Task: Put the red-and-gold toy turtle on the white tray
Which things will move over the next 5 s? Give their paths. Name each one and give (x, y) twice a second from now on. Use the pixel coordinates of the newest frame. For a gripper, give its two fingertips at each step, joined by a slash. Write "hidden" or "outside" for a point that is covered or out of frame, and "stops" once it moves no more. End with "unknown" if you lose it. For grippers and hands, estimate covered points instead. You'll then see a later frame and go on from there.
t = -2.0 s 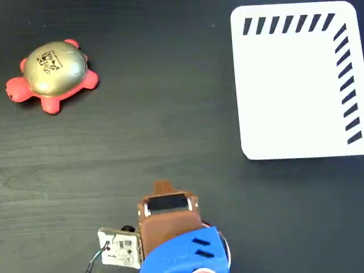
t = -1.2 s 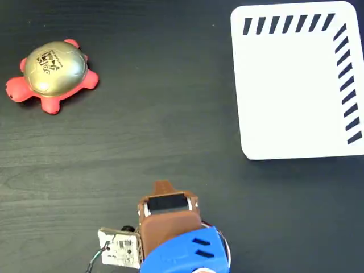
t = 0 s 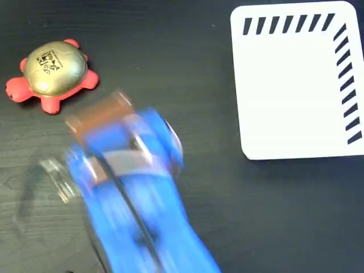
brown robot gripper: (105, 129)/(109, 135) (67, 90)/(77, 108) (51, 72)/(68, 106) (35, 54)/(60, 104) (26, 36)/(62, 104) (34, 39)/(66, 103) (43, 38)/(71, 101) (44, 42)/(70, 101) (45, 45)/(69, 102) (46, 49)/(68, 101) (49, 53)/(68, 99)

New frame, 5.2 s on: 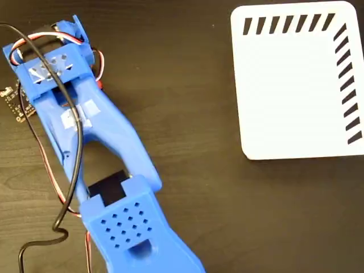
red-and-gold toy turtle: (60, 75) (63, 62) (71, 24) (155, 37) (269, 52) (302, 63) (307, 63) (313, 63) (308, 59) (298, 62) (293, 72)
brown robot gripper: (49, 55)/(68, 98) (55, 42)/(72, 85) (71, 3)/(85, 48) (163, 10)/(166, 61) (284, 26)/(273, 76) (313, 40)/(299, 86) (318, 39)/(304, 86) (324, 40)/(309, 86) (322, 33)/(307, 82) (323, 25)/(306, 83) (317, 23)/(301, 78)

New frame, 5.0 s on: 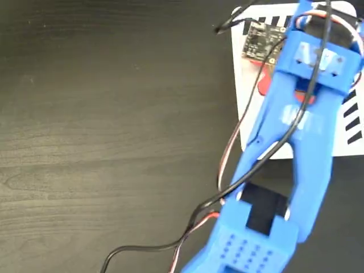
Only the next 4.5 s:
brown robot gripper: (317, 23)/(301, 78) (259, 35)/(249, 86) (158, 85)/(161, 113) (157, 156)/(160, 167) (166, 180)/(167, 188) (166, 185)/(167, 192) stops

